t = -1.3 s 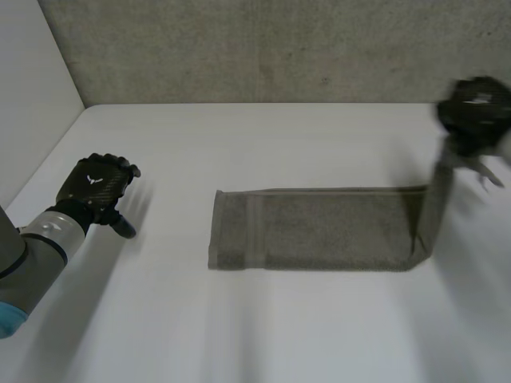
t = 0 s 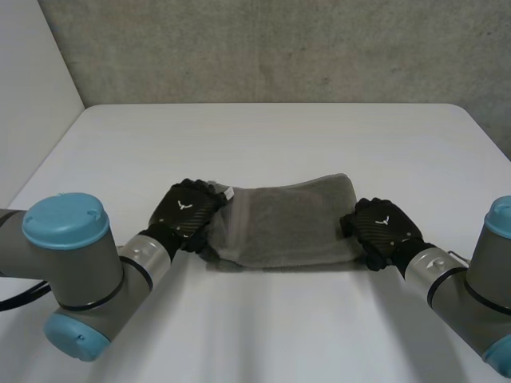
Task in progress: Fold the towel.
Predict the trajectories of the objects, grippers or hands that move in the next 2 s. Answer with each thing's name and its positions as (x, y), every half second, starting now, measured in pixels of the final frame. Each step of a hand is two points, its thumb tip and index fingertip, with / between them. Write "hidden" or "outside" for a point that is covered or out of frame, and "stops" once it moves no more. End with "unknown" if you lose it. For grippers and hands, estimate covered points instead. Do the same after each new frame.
gray towel: (283, 225) (302, 233) (271, 239) (261, 239) (260, 237)
left hand: (214, 257)/(224, 200) (198, 284)/(210, 225) (164, 249)/(170, 186) (197, 253)/(202, 192) (237, 268)/(243, 209)
right hand: (361, 255)/(345, 231) (390, 245)/(378, 222) (260, 235)/(245, 215) (264, 250)/(248, 207) (303, 266)/(287, 200)

